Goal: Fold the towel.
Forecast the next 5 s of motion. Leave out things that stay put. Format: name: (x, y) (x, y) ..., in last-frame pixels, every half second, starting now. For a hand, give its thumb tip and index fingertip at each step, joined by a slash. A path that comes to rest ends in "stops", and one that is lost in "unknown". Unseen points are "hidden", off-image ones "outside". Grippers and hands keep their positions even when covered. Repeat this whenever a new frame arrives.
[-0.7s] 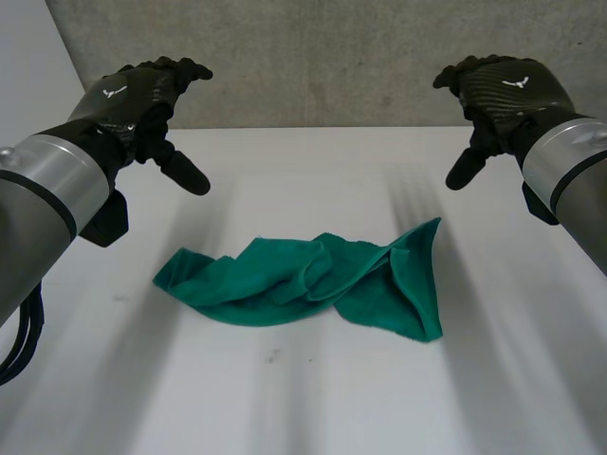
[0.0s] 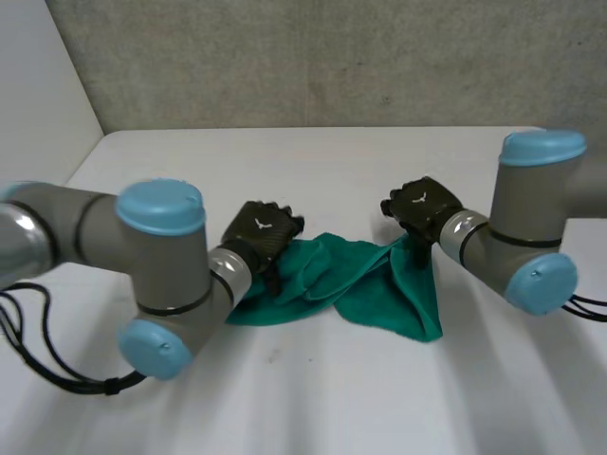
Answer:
green towel: (309, 282) (292, 255) (280, 238) (283, 260) (283, 261) (286, 261) (316, 268) (329, 163) (318, 152) (327, 258) (339, 286)
left hand: (276, 291)/(301, 224) (246, 286)/(260, 226) (218, 282)/(229, 221) (205, 289)/(244, 208) (204, 312)/(248, 254) (185, 314)/(218, 265) (144, 289)/(171, 250) outside (146, 226)/(157, 203) (114, 293)/(142, 254) (130, 291)/(158, 247)
right hand: (420, 264)/(386, 209) (424, 254)/(401, 217) (427, 251)/(414, 228) (429, 275)/(414, 249) (434, 274)/(420, 249) (456, 260)/(442, 238) (518, 262)/(485, 231) outside (497, 241)/(480, 210) (552, 314)/(510, 278) (548, 308)/(509, 273)

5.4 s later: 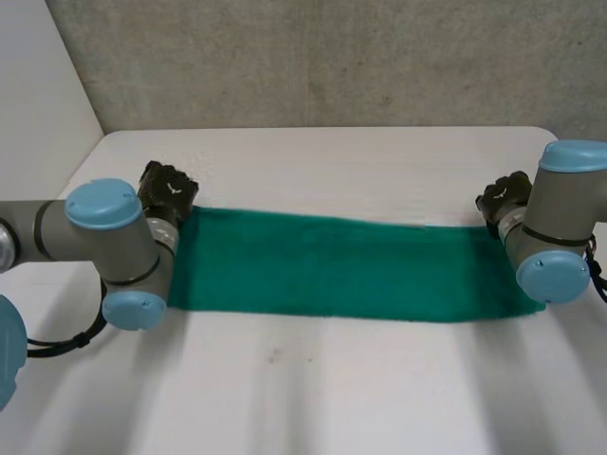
green towel: (345, 268) (345, 270) (352, 272) (372, 275) (353, 277) (334, 279) (337, 278) (343, 278) (343, 278) (343, 277) (331, 276)
left hand: (178, 229)/(194, 191) (181, 252)/(200, 191) (184, 272)/(203, 192) (197, 275)/(218, 194) (236, 271)/(260, 190) (274, 266)/(301, 186) (262, 284)/(289, 204) (206, 263)/(220, 174) (217, 278)/(234, 190) (218, 282)/(235, 194) (216, 277)/(233, 188)
right hand: (494, 234)/(481, 208) (505, 281)/(489, 236) (532, 312)/(514, 258) (570, 287)/(554, 250) (502, 307)/(482, 260) (434, 328)/(410, 269) (452, 315)/(432, 282) (275, 330)/(232, 289) (437, 306)/(417, 246) (447, 307)/(429, 263) (417, 284)/(395, 245)

